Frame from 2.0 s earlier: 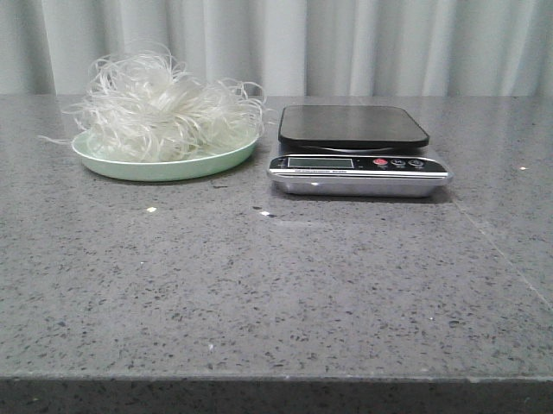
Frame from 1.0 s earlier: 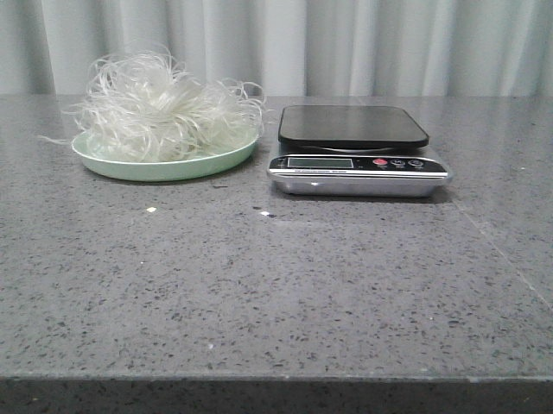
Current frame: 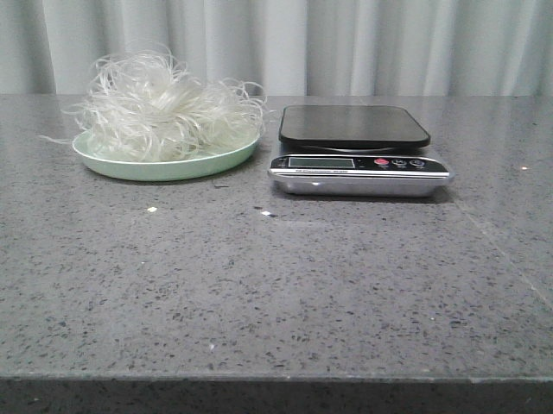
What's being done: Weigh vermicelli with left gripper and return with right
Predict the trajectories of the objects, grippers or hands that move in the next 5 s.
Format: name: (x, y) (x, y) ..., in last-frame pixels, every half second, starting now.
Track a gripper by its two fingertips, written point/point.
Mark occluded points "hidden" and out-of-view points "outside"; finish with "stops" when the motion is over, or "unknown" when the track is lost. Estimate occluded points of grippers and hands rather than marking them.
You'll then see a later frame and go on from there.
white vermicelli bundle: (166, 115) (166, 115) (167, 115) (168, 116) (168, 116) (156, 64) hidden (336, 46) (346, 78) (347, 79) (332, 79)
left gripper: outside outside outside outside (148, 111)/(121, 112) (147, 27)/(122, 29) outside outside (349, 34)/(319, 35) (357, 49)/(302, 42) outside

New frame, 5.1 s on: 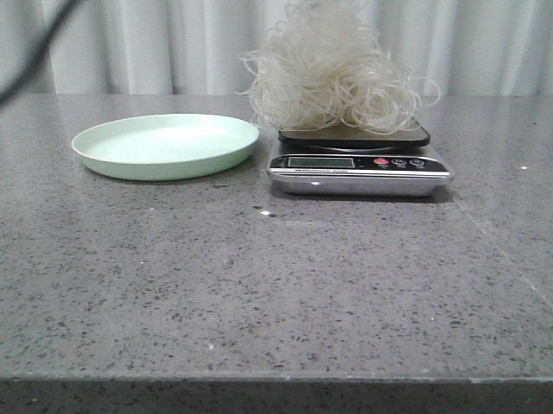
white vermicelli bundle: (330, 79) (326, 80) (321, 80) (320, 80) (318, 80) (318, 80) (318, 80) (318, 82) (317, 85) (294, 53) (259, 3)

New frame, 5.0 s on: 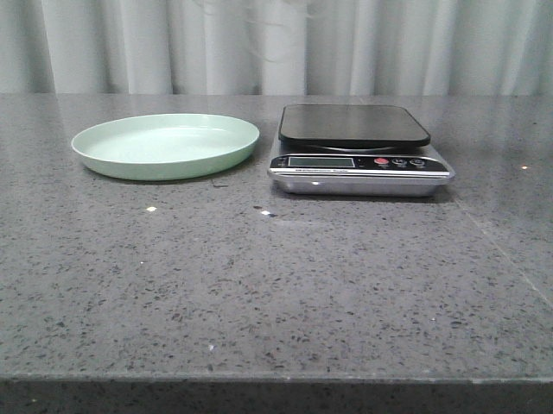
white vermicelli bundle: (259, 3) (152, 76) (160, 104) (160, 107) (159, 110) stops
right gripper: outside (150, 47)/(182, 40) (151, 74)/(188, 67) outside outside outside outside outside outside outside outside

